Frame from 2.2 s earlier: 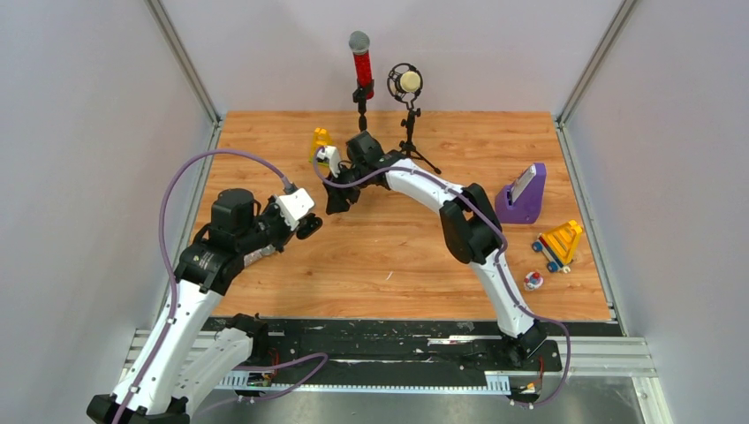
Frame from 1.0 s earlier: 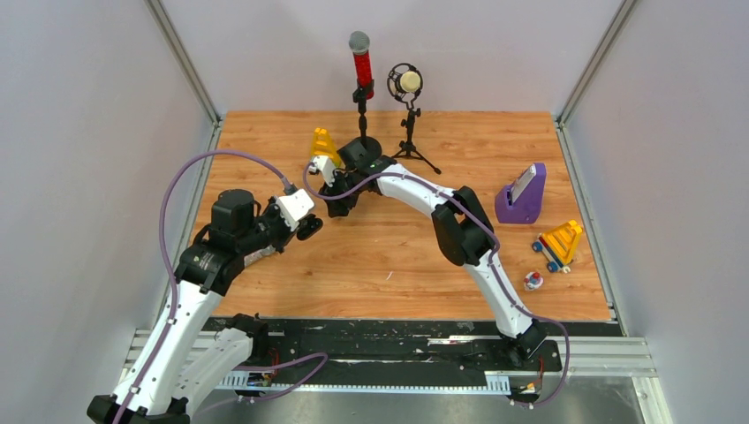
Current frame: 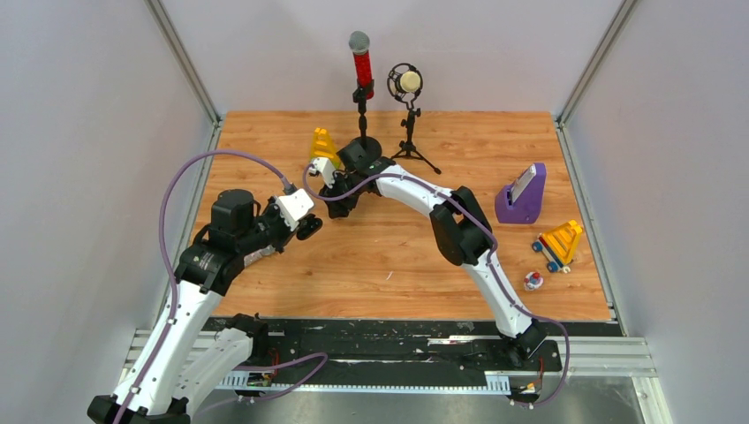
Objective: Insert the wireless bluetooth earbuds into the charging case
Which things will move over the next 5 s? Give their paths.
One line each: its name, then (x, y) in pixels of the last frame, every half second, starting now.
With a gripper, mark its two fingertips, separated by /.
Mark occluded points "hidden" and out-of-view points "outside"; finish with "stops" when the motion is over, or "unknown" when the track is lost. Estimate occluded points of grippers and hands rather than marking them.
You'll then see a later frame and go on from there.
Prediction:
black earbud charging case: (309, 227) (309, 227) (309, 227) (309, 227) (307, 219) (301, 190) (319, 188) (335, 187) stops
robot's left gripper: (302, 218)/(305, 222) (302, 218)/(305, 222) (302, 218)/(305, 222) (302, 218)/(305, 222) (300, 211)/(303, 214) (292, 182)/(297, 184) (307, 181)/(313, 181) (330, 181)/(335, 181) stops
robot's right gripper: (332, 217)/(336, 207) (334, 212)/(337, 205) (336, 207)/(337, 204) (336, 205)/(337, 204) (348, 186)/(349, 185) (388, 156)/(389, 156) (376, 159)/(377, 159) (360, 170)/(361, 170) (345, 163)/(347, 163) (341, 174)/(342, 174) (339, 175)/(340, 175)

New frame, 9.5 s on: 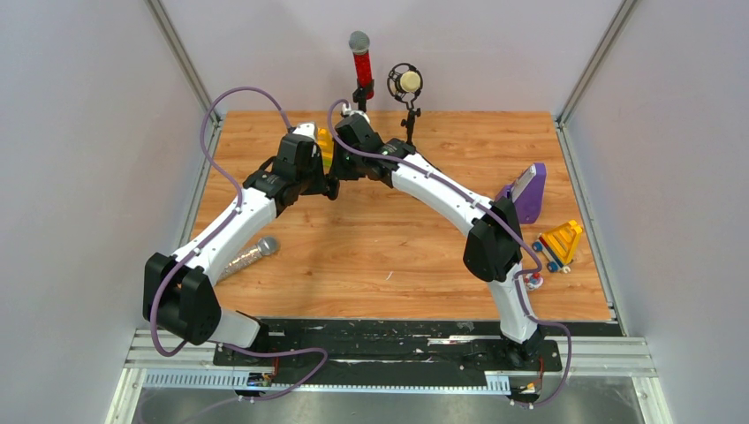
black earbud charging case: (332, 187) (332, 187) (332, 187) (344, 195) (360, 205) (368, 212) (371, 217) (372, 219) (372, 219) (370, 218) (366, 223)
robot's left gripper: (322, 182)/(326, 181) (322, 181)/(326, 181) (322, 181)/(326, 181) (329, 183)/(332, 183) (353, 191)/(357, 192) (364, 199)/(366, 202) stops
robot's right gripper: (333, 174)/(336, 174) (332, 173)/(336, 173) (330, 173)/(335, 173) (370, 175)/(383, 174) (384, 196)/(391, 176) (395, 217)/(391, 195) (397, 222)/(389, 202) (397, 227)/(386, 207) (384, 236)/(375, 221) (382, 234)/(374, 221) (379, 232)/(373, 224)

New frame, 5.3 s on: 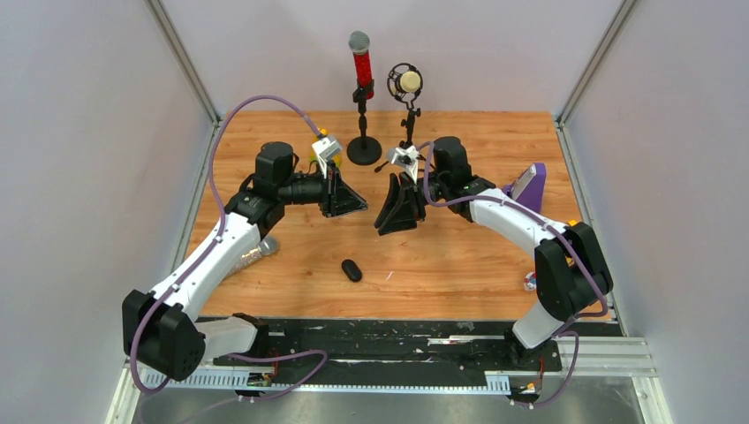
black earbud charging case: (351, 271) (343, 273) (343, 274) (341, 272) (342, 271) (355, 267) (368, 262) (379, 260) (380, 265) (380, 269) (373, 248)
robot's left gripper: (365, 202)/(367, 205) (354, 206)/(365, 221) (347, 246)/(361, 270) (334, 257)/(345, 280) (337, 270)/(342, 280) (373, 243)/(375, 251) (378, 265)/(376, 270) (378, 268)/(375, 272) (379, 271)/(376, 275) (379, 272)/(374, 281) (352, 231)/(358, 245)
robot's right gripper: (378, 231)/(374, 225) (389, 233)/(383, 218) (402, 231)/(399, 202) (407, 231)/(405, 201) (408, 234)/(405, 204) (412, 262)/(402, 231) (397, 271)/(386, 244) (384, 268)/(377, 249) (383, 274)/(377, 259) (380, 278)/(375, 268) (377, 264)/(374, 254)

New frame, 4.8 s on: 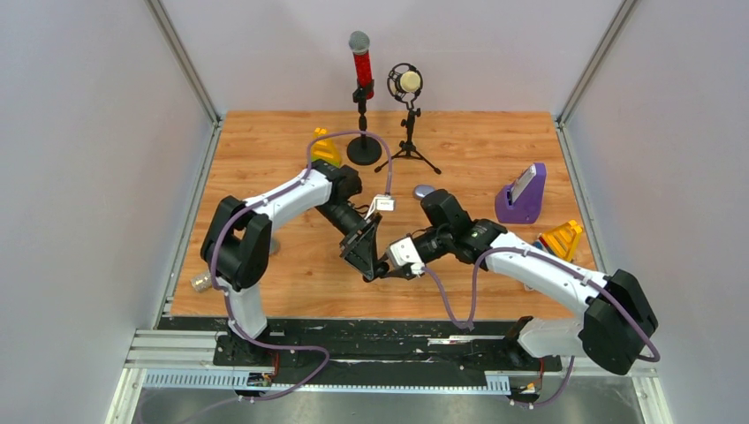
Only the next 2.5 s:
black earbud charging case: (379, 269) (366, 223) (363, 204) stops
robot's left gripper: (376, 265)/(373, 276) (309, 186)/(329, 206) (268, 179)/(299, 197) (268, 181)/(299, 198) (268, 181)/(299, 198) (257, 183)/(289, 203)
robot's right gripper: (379, 277)/(374, 266) (370, 227)/(370, 219) (364, 202)/(367, 202) (364, 199)/(368, 200) (365, 199)/(381, 198) (391, 199)/(412, 182)

